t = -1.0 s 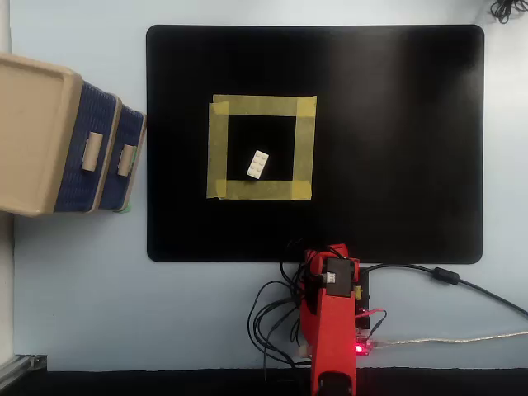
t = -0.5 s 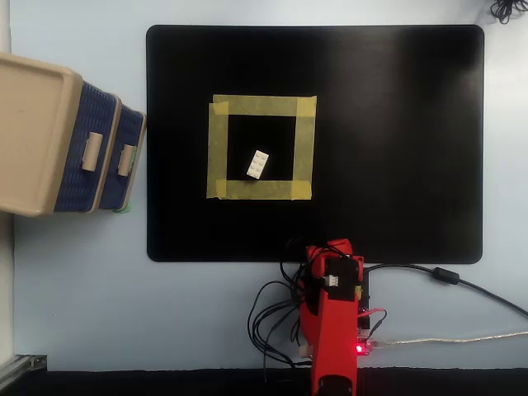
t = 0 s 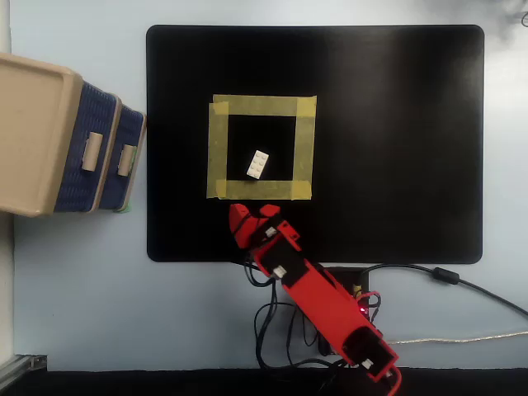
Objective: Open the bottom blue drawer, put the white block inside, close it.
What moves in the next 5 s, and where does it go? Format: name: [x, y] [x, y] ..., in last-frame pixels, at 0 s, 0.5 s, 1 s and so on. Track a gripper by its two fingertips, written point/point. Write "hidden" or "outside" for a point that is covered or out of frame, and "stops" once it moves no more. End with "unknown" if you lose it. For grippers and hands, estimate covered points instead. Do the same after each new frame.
bottom blue drawer: [89, 153] [89, 153] [91, 154] [108, 158] [146, 167] stops
white block: [257, 164] [257, 164] [257, 164] [257, 164] [257, 164] [257, 164] [238, 162] [214, 159] [190, 156] [149, 154] [148, 154]
red robot gripper: [233, 205]/[264, 209] [157, 164]/[177, 169] [121, 161]/[139, 161] [138, 166]/[153, 166] [189, 173]/[204, 175] [236, 166]/[258, 169] [225, 163]/[250, 165] [200, 160]/[225, 162] [176, 158]/[201, 158] [134, 152]/[159, 155] [170, 168]/[183, 169]

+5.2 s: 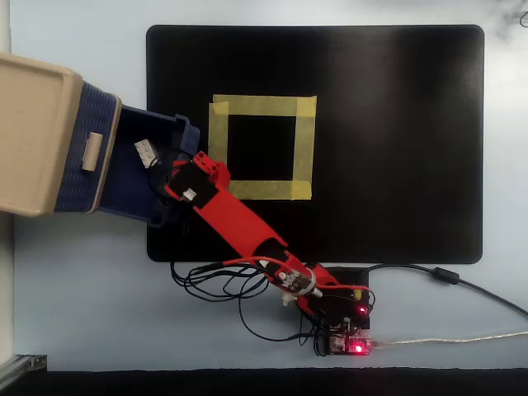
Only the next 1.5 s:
bottom blue drawer: [148, 167] [92, 153] stops
red robot gripper: [185, 174]/[193, 174] [122, 143]/[130, 146] [208, 196]/[216, 197] [293, 248]/[301, 248]

